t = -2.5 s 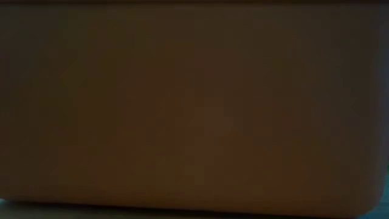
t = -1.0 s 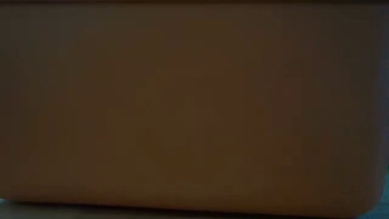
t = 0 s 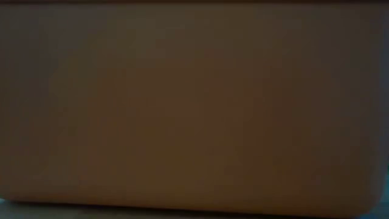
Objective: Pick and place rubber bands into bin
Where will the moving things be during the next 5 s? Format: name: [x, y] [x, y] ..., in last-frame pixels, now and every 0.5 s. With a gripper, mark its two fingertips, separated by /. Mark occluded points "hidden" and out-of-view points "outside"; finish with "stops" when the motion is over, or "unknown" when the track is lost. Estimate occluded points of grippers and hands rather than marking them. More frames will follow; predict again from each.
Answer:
orange plastic bin: [187, 102] [187, 102] [174, 103] [119, 106] stops
right gripper: outside outside outside [343, 123]/[365, 125] [278, 110]/[299, 113] [213, 97]/[234, 100] [206, 123]/[227, 125] [206, 138]/[225, 139] [210, 145]/[225, 145] [214, 143]/[223, 143] [212, 123]/[218, 123]

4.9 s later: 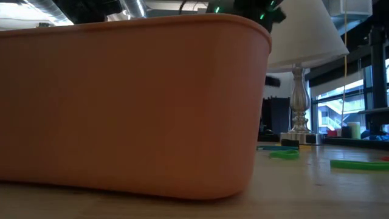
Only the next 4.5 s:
orange plastic bin: [118, 106] [118, 106] [118, 106] [118, 106] [125, 106] [149, 107] [183, 108] [203, 108] stops
right gripper: [213, 131]/[219, 131] [210, 94]/[216, 94] [204, 64]/[210, 64] [188, 71]/[196, 71] [184, 85]/[194, 85] [204, 100]/[216, 100] [223, 100]/[246, 100] [234, 90]/[264, 90] [232, 58]/[257, 58] [268, 24]/[277, 23]

